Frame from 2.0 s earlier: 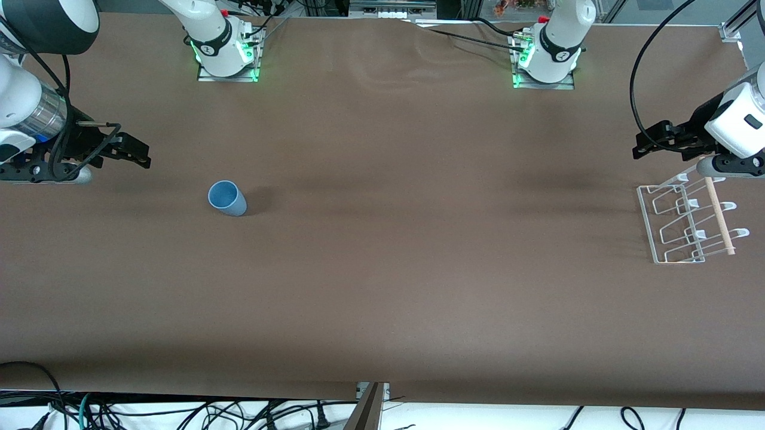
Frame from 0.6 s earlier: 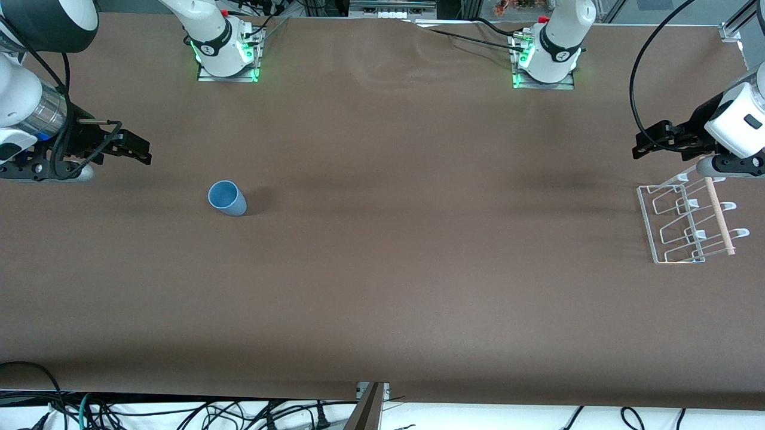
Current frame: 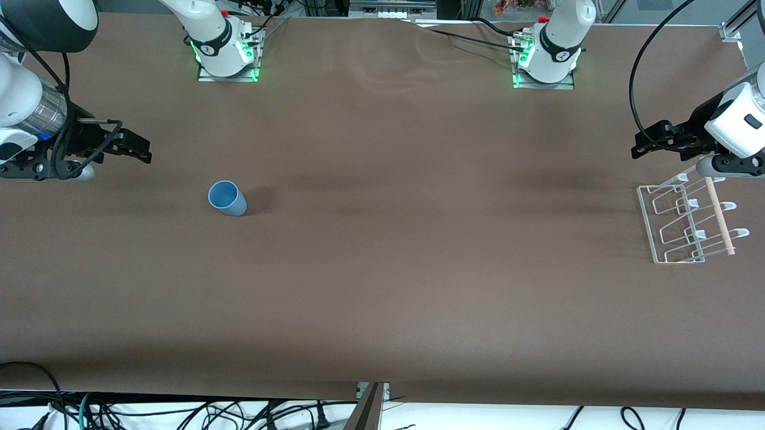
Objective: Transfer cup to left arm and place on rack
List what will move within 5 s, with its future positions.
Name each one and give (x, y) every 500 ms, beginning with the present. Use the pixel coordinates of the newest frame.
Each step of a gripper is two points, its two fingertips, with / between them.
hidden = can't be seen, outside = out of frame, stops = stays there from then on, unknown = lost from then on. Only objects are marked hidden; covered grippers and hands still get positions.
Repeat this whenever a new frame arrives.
blue cup: (227, 198) (227, 198) (227, 198) (227, 198) (227, 198) (228, 200) (228, 202) (229, 205) (231, 204) (236, 198) (282, 189)
robot's right gripper: (104, 160)/(148, 160) (104, 159)/(148, 160) (109, 155)/(152, 152) (139, 174)/(177, 171) (161, 193)/(195, 190) (187, 203)/(219, 198) (191, 204)/(223, 199) (212, 211)/(233, 207) (222, 209)/(225, 208) (218, 198)/(219, 197) (273, 192)/(274, 192)

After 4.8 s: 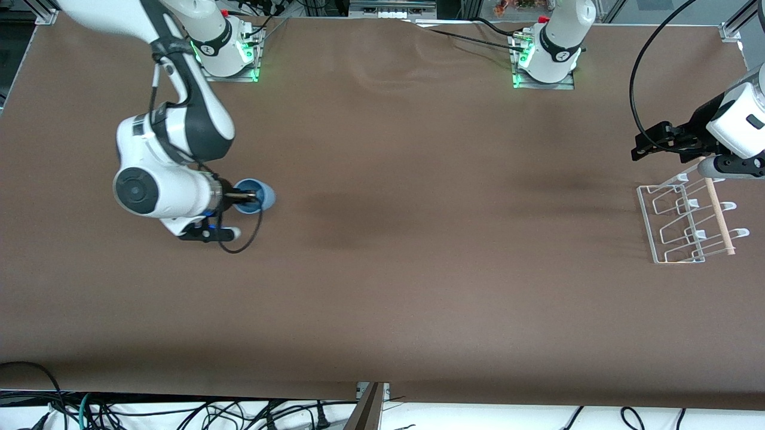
blue cup: (253, 196) (336, 177) (411, 158) (441, 140) (459, 140) (462, 137) (464, 135) (472, 134) (506, 131) (565, 129) hidden
robot's left gripper: (634, 156)/(678, 158) (595, 144)/(634, 151) (544, 142)/(571, 171) (519, 134)/(529, 178) (478, 118)/(485, 163) (472, 122)/(478, 166) (463, 128)/(467, 162) (464, 127)/(468, 161) (506, 118)/(510, 152) (572, 106)/(585, 137) (682, 85)/(706, 112)
robot's right gripper: (247, 197)/(249, 197) (320, 179)/(322, 180) (406, 155)/(407, 156) (437, 136)/(438, 137) (455, 135)/(456, 136) (461, 131)/(463, 133) (464, 134)/(465, 136) (460, 131)/(471, 141) (424, 130)/(448, 154) (318, 151)/(341, 176) (209, 161)/(238, 177)

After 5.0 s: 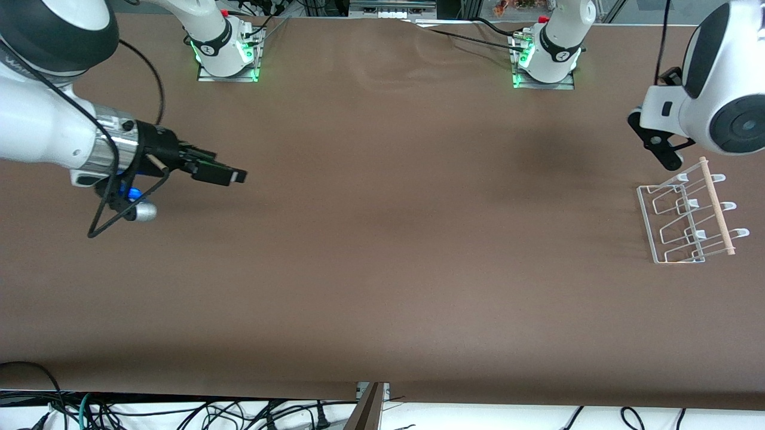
blue cup: hidden (740, 134) (719, 146) (715, 153) hidden hidden hidden (667, 189) stops
robot's left gripper: (676, 86)/(699, 113) (720, 120)/(752, 142) (710, 132)/(740, 151) (706, 139)/(733, 159) (707, 147)/(732, 168) (702, 151)/(726, 171) (699, 151)/(731, 176) (690, 148)/(735, 165) (679, 147)/(727, 160) (675, 154)/(728, 168) (650, 162)/(699, 165)
robot's right gripper: (214, 160)/(242, 177) (158, 163)/(193, 175) (147, 151)/(187, 158) (104, 150)/(144, 152) (85, 153)/(126, 153) (82, 149)/(125, 147) (87, 151)/(130, 148) (91, 158)/(134, 155) stops

